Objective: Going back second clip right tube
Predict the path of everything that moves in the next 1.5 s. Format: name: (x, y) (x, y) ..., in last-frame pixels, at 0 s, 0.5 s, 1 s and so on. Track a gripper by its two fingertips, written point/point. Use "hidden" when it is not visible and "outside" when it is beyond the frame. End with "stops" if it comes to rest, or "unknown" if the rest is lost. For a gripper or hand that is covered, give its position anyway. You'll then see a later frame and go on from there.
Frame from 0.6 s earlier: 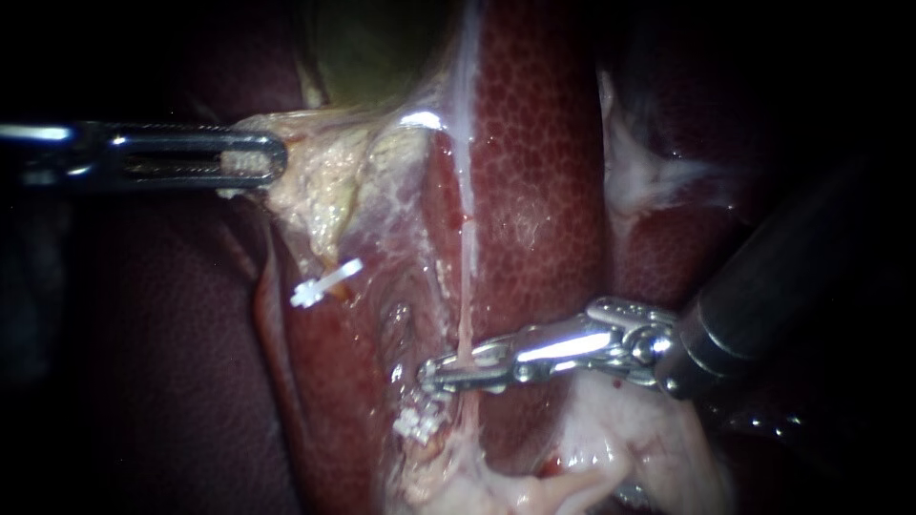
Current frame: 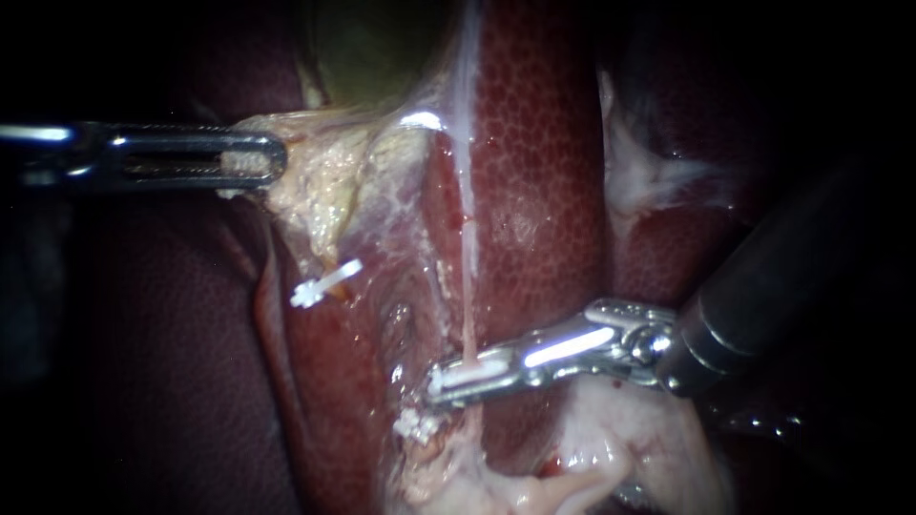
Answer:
right gripper: (432, 376)/(435, 396) (448, 318)/(451, 378) (497, 293)/(502, 365) (535, 268)/(544, 350)

